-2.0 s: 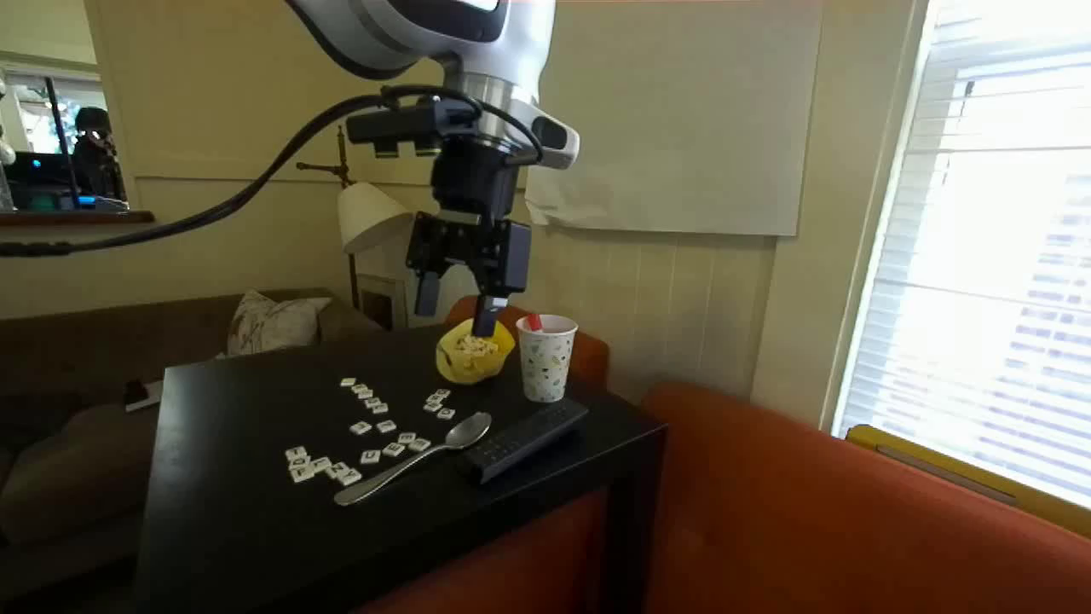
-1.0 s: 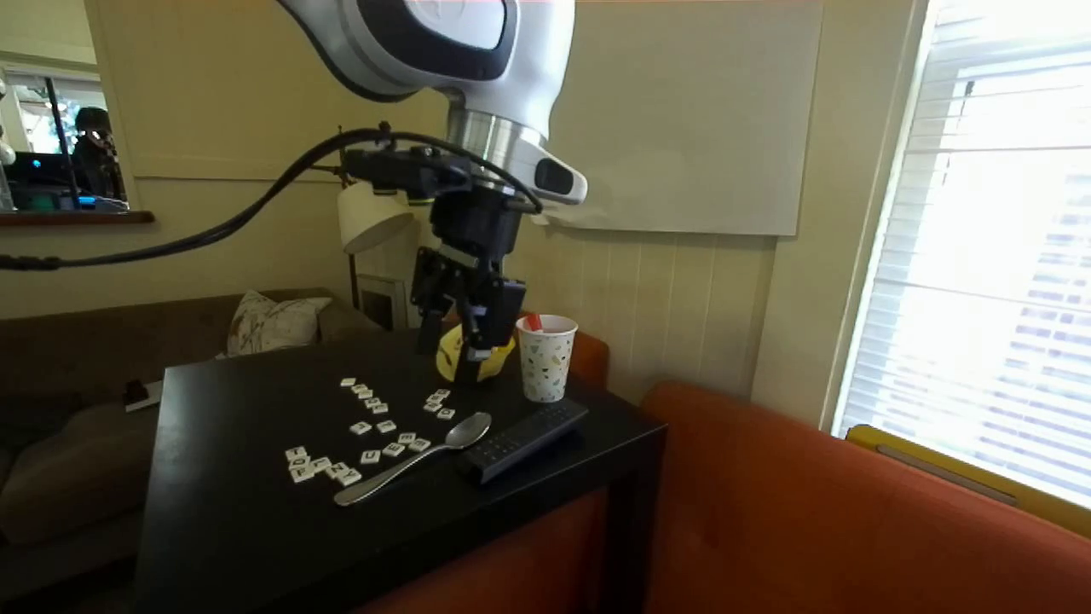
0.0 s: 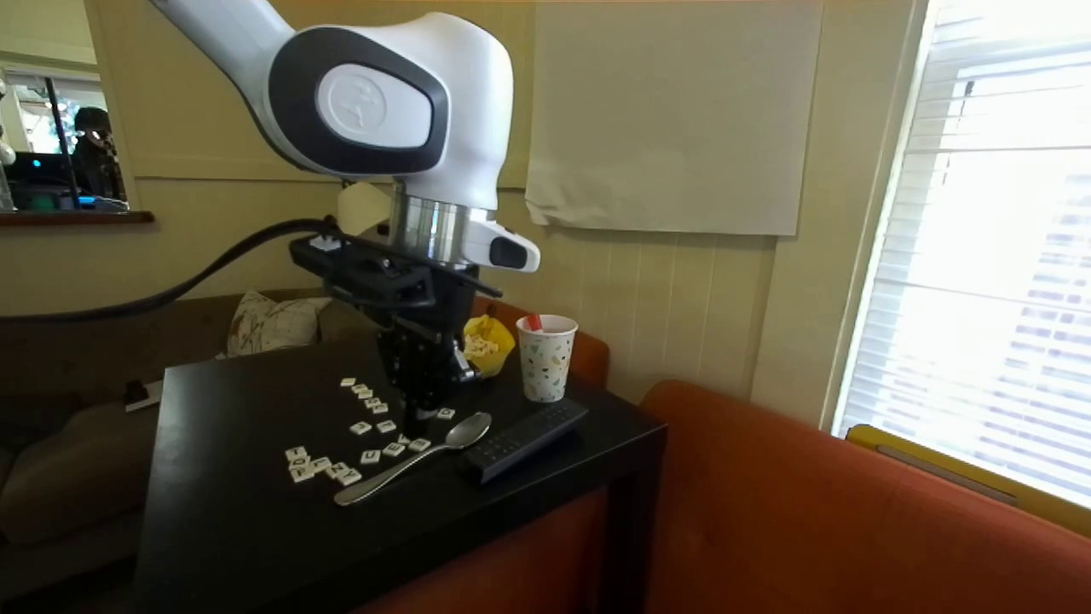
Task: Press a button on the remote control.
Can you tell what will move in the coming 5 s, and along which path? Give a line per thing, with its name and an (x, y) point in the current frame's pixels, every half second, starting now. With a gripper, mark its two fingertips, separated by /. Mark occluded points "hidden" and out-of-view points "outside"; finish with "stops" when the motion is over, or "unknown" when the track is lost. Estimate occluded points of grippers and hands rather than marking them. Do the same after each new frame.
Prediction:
gripper: (416, 438)/(415, 438) (434, 418)/(434, 418) (439, 417)/(438, 417) (427, 418)/(427, 418) (439, 411)/(438, 411) (464, 406)/(464, 405) (459, 410)/(459, 410) (466, 423)/(465, 422) (472, 435)/(472, 435) (477, 444)/(477, 444) (478, 451)/(478, 451)

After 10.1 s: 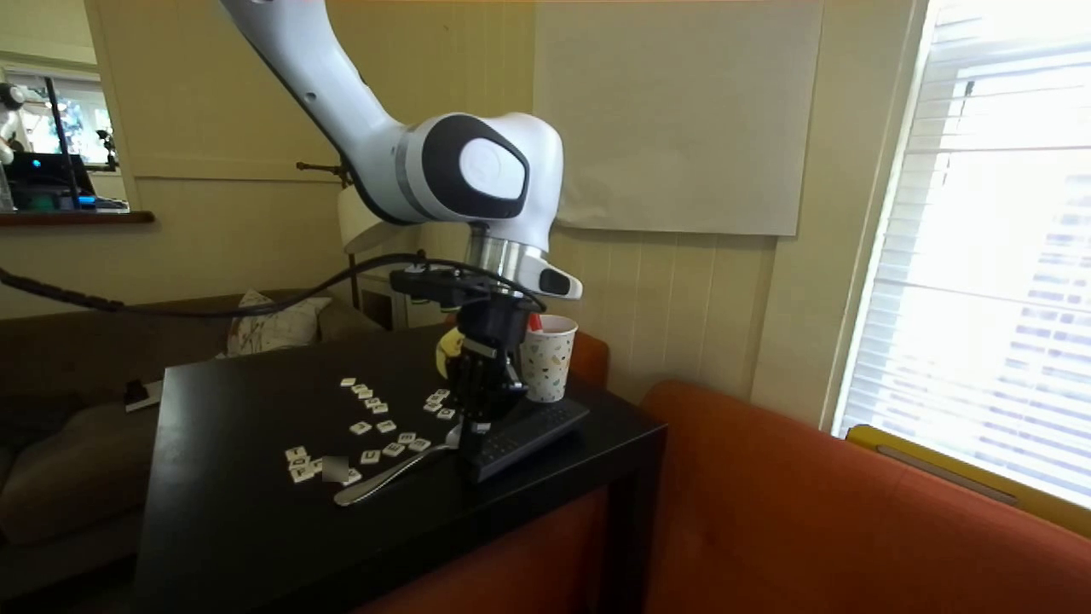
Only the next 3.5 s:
gripper: (470, 453)/(470, 453) (469, 454)/(469, 454) (470, 455)/(470, 455) (472, 426)/(472, 426) (461, 408)/(461, 408) (458, 404)/(450, 398) (469, 386)/(438, 357) (486, 365)/(434, 326)

